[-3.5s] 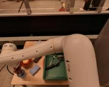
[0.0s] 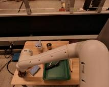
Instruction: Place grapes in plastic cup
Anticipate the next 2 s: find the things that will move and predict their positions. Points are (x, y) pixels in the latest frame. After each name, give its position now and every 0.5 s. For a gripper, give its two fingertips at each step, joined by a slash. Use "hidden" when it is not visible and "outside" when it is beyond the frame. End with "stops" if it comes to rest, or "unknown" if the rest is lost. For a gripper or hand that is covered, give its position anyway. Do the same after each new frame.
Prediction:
robot's right gripper: (18, 72)/(17, 72) (19, 73)/(17, 72) (22, 73)/(12, 70) (24, 74)/(10, 69) (24, 73)/(10, 69)

